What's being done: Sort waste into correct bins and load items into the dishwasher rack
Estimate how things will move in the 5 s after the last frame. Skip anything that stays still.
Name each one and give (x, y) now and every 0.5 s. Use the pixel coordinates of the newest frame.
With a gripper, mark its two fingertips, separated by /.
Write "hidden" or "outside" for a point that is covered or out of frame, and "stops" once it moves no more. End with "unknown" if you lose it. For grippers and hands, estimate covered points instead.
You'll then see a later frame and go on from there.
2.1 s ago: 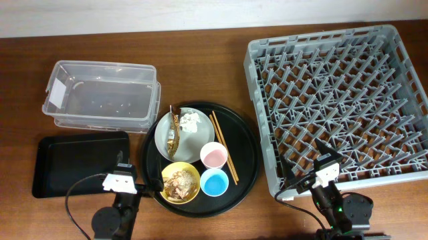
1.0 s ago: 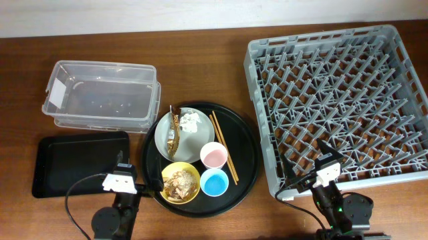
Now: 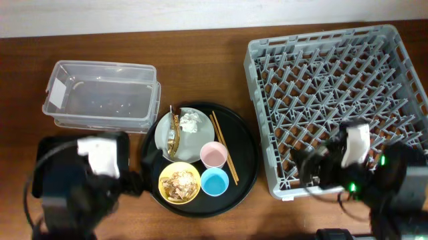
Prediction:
blue cup: (214, 182) (214, 182) (219, 183) (221, 167) (224, 134) (234, 139) (274, 130) (320, 143) (309, 149) (302, 152) (302, 150)
pink cup: (214, 156) (214, 156) (216, 156) (215, 157) (214, 157) (214, 157) (214, 157) (214, 157) (214, 157) (215, 156) (218, 145)
robot's left gripper: (122, 142)/(161, 148) (182, 160)/(205, 165) (205, 182)/(208, 182) (220, 170)/(220, 170) (217, 134)/(217, 134) (217, 138)/(217, 139) (204, 134)/(218, 141) (196, 134)/(215, 140) (182, 138)/(206, 142) (193, 143)/(213, 148) (205, 150)/(205, 150)
robot's right gripper: (292, 148)/(324, 141) (284, 142)/(312, 141) (284, 145)/(312, 145) (284, 144)/(311, 143) (242, 163)/(251, 132) (232, 162)/(234, 142) (284, 144)/(299, 141) (319, 148)/(337, 155) (296, 144)/(329, 152) (292, 141)/(324, 145) (291, 147)/(323, 150)

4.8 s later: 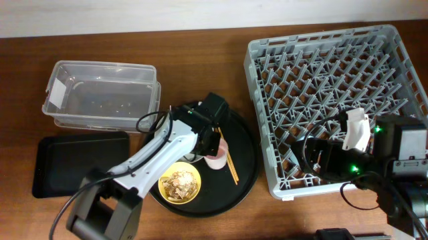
pink cup: (215, 153) (221, 131) (223, 133) (224, 135) (229, 136) (294, 133) (332, 138) (328, 148) stops
robot's left gripper: (204, 148)/(204, 148) (208, 127)/(208, 127) (213, 127)/(213, 127) (213, 127)/(213, 127) (214, 127)/(213, 128) (195, 133)/(207, 135) (193, 133)/(205, 135) (191, 139)/(205, 141) (195, 180)/(204, 181) (198, 185)/(198, 185) (196, 186)/(200, 186)
robot's right gripper: (292, 146)/(325, 149) (271, 152)/(296, 145) (225, 154)/(236, 135) (231, 153)/(243, 131) (227, 154)/(235, 137) (300, 145)/(321, 146) (326, 142)/(347, 152) (317, 136)/(344, 147) (306, 145)/(333, 151) stops

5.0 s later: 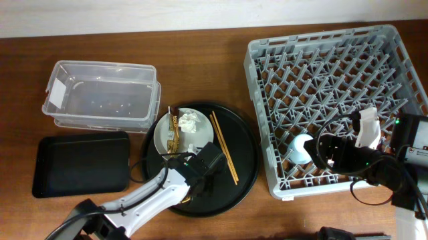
yellow bowl: (179, 183) (179, 179) (149, 155) (123, 142) (113, 139) (112, 138) (136, 144) (176, 173) (181, 182) stops
food scraps: hidden hidden (140, 153) (118, 150) (104, 159) stops
robot's left gripper: (196, 186)/(200, 186) (199, 182)/(199, 182) (176, 148)/(176, 148) (127, 132)/(127, 132) (109, 128)/(109, 128) (107, 129)/(107, 129) (131, 133)/(131, 133) (196, 172)/(196, 172) (201, 185)/(203, 185) (190, 172)/(206, 173) (168, 133)/(184, 133)

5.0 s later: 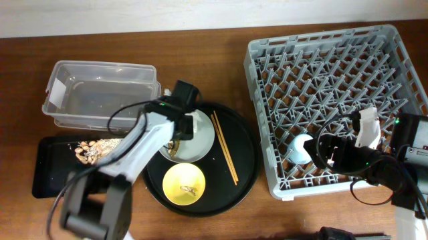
gold wrapper: (174, 132) (161, 116) (146, 103) (134, 98) stops
crumpled white tissue: (190, 121) (190, 121) (190, 121) (190, 121) hidden hidden hidden (133, 87) stops
robot's left gripper: (168, 133)/(184, 133) (174, 139)/(174, 139) (120, 96)/(134, 91) (171, 108)/(184, 108) (190, 130)/(190, 130) (138, 86)/(138, 86) (129, 102)/(155, 99) (126, 118)/(171, 120) (111, 107)/(159, 113) (105, 148)/(146, 150) (117, 151)/(153, 153)

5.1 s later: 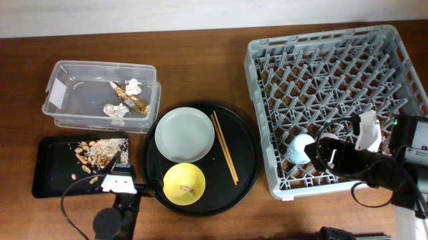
yellow bowl: (184, 184) (184, 184) (184, 184) (184, 184) (190, 178) (204, 163) (259, 124) (339, 72) (324, 88) (312, 99) (309, 101)
robot's right gripper: (306, 149)/(336, 157) (306, 149)/(336, 157) (291, 149)/(317, 150) (218, 175)/(248, 167) (198, 181)/(217, 177) (207, 184)/(207, 184) (297, 110)/(297, 110) (363, 85)/(364, 85) (341, 96)/(344, 96) (286, 108)/(309, 103) (199, 147)/(220, 147)

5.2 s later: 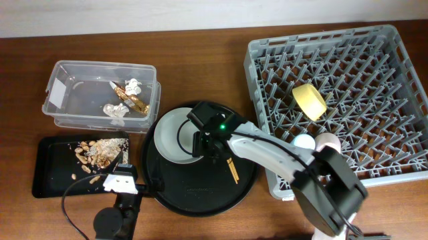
grey plate: (184, 135) (181, 147) (294, 74) (348, 74) (356, 92) (352, 98) stops
wooden chopstick: (226, 146) (223, 142) (223, 141) (223, 141) (223, 141) (223, 141) (223, 141) (224, 141) (227, 141) (244, 128) (265, 109)
wooden chopstick: (223, 150) (221, 147) (221, 145) (221, 145) (221, 145) (221, 145) (221, 145) (220, 146) (219, 145) (223, 142) (231, 139)
robot's right gripper: (197, 150)/(214, 152) (211, 149)/(211, 149) (330, 82)/(331, 82) (383, 80)/(383, 80) (319, 77)/(340, 73) (215, 152)/(230, 143) (222, 152)/(233, 148) (221, 153)/(228, 149) (222, 156)/(223, 156) (247, 113)/(247, 113) (272, 116)/(272, 116)

